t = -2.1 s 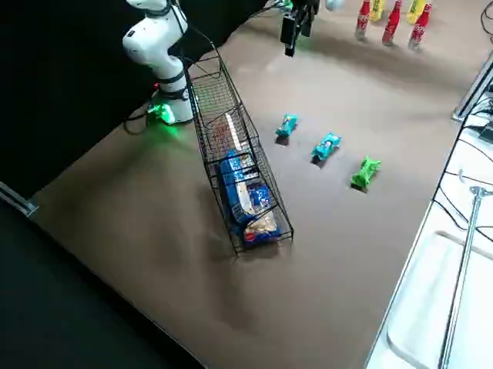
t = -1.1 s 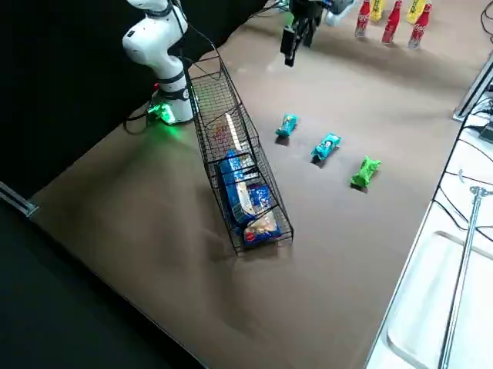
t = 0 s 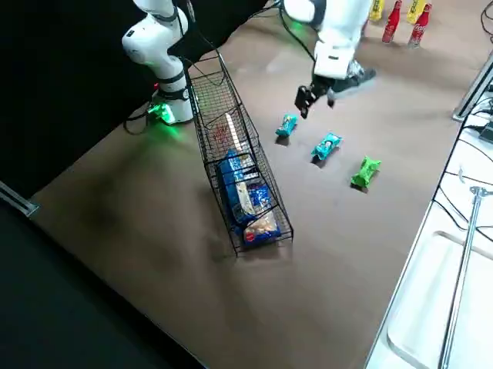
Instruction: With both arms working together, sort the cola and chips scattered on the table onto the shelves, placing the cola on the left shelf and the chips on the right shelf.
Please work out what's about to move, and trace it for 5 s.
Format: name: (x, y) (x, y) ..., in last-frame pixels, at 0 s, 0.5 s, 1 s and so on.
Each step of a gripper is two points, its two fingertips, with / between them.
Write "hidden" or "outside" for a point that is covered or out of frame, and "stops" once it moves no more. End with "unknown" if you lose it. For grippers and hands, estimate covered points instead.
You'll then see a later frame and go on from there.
green chip bag: (366, 172) (366, 172) (366, 172) (366, 172) (366, 172) (366, 173) (365, 171) (357, 164) (318, 117) (280, 118) (242, 120)
red cola bottle: (419, 28) (419, 28) (419, 28) (419, 28) (419, 28) (419, 28) (421, 25) (424, 18) hidden hidden hidden
robot's left gripper: outside (422, 11)/(427, 2) (423, 11)/(426, 4) (425, 11)/(427, 5) (426, 10)/(428, 5) (426, 11)/(428, 7) (427, 11)/(428, 8) outside outside outside outside
robot's right gripper: (304, 117)/(329, 106) (321, 146)/(348, 147) (342, 155)/(369, 159) (357, 161)/(383, 166) (356, 167)/(381, 171) (361, 171)/(374, 173) (367, 176)/(368, 176) (359, 164)/(360, 164) (325, 119)/(326, 119) (257, 93)/(259, 94) (235, 111)/(236, 111)

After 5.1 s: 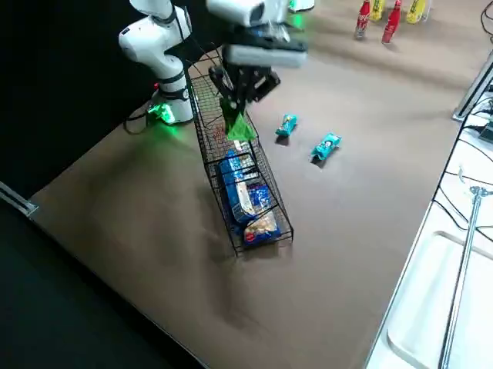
green chip bag: (236, 120) (236, 131) (236, 141) (236, 150) stops
teal chip bag: (327, 146) (327, 146) (327, 146) (327, 146) (327, 146) (327, 146) (327, 146) (327, 146) (325, 146) (323, 145) (298, 114)
robot's left gripper: outside outside outside outside outside outside outside outside outside outside (405, 5)/outside
robot's right gripper: (238, 117)/(239, 117) (242, 135)/(244, 135) (229, 138)/(250, 137) (224, 130)/(248, 130) (237, 102)/(259, 101) (279, 100)/(300, 99) (297, 130)/(317, 134) (319, 141)/(337, 147) (317, 143)/(333, 151) (322, 146)/(327, 149) (329, 138)/(332, 139)

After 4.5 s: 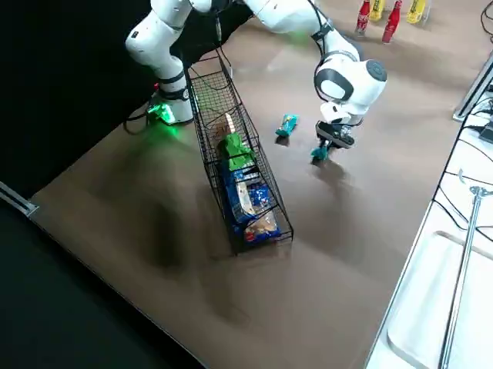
teal chip bag: (324, 147) (300, 116) (275, 85) (255, 71) (244, 89) (233, 108) (226, 119) stops
robot's left gripper: outside (405, 5)/outside (400, 10)/(406, 3) (395, 13)/(399, 7) (395, 13)/(398, 8) (396, 11)/(398, 8) (401, 0)/outside outside outside outside outside
robot's right gripper: (321, 146)/(328, 149) (329, 139)/(332, 141) (291, 85)/(295, 87) (245, 73)/(249, 74) (222, 96)/(227, 97) (219, 96)/(234, 101) (223, 93)/(241, 98) (262, 65)/(278, 69) (282, 101)/(299, 105) (283, 112)/(299, 118) (284, 119)/(298, 126)

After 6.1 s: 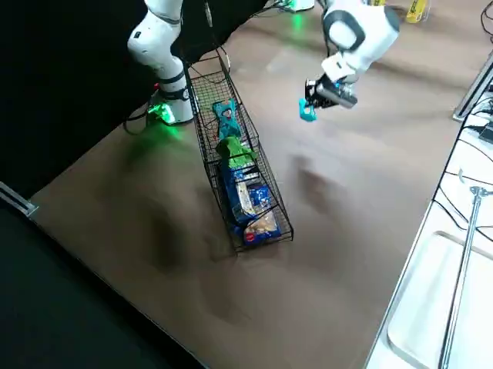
teal chip bag: (307, 109) (270, 89) (234, 69) (216, 65) (213, 73) (209, 81) stops
robot's left gripper: outside outside outside outside outside outside outside (376, 7)/outside (368, 5)/outside (365, 2)/outside (365, 1)/outside
robot's right gripper: (306, 108)/(309, 110) (282, 67)/(285, 69) (228, 52)/(233, 53) (211, 64)/(214, 65) (211, 68)/(217, 71) (210, 68)/(219, 71) (240, 74)/(249, 74) (295, 73)/(303, 70) (311, 72)/(317, 67) (311, 70)/(328, 53) (317, 63)/(332, 45)

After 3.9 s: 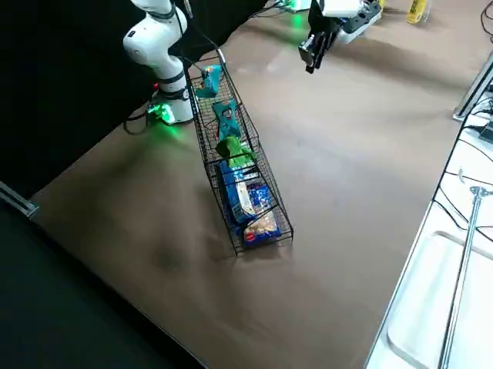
robot's left gripper: (368, 6)/outside (366, 2)/outside (364, 1)/outside (365, 1)/outside outside outside outside outside outside outside outside
robot's right gripper: (309, 72)/(315, 68) (312, 70)/(326, 56) (315, 65)/(331, 48) (310, 58)/(322, 39) (306, 63)/(317, 45) (303, 64)/(315, 46) (297, 62)/(310, 44) stops

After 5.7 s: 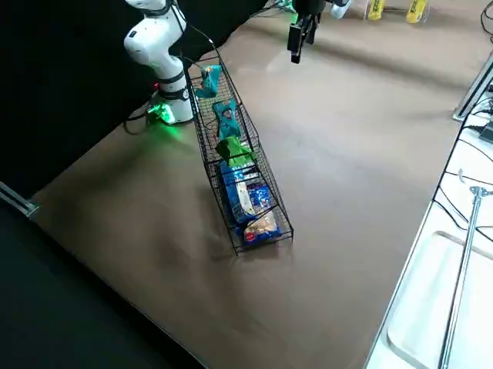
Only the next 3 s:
robot's right gripper: (296, 63)/(308, 45) (296, 63)/(308, 45) (296, 63)/(309, 45) (294, 65)/(308, 47) (297, 63)/(311, 45) (307, 59)/(319, 41) (302, 60)/(314, 43)

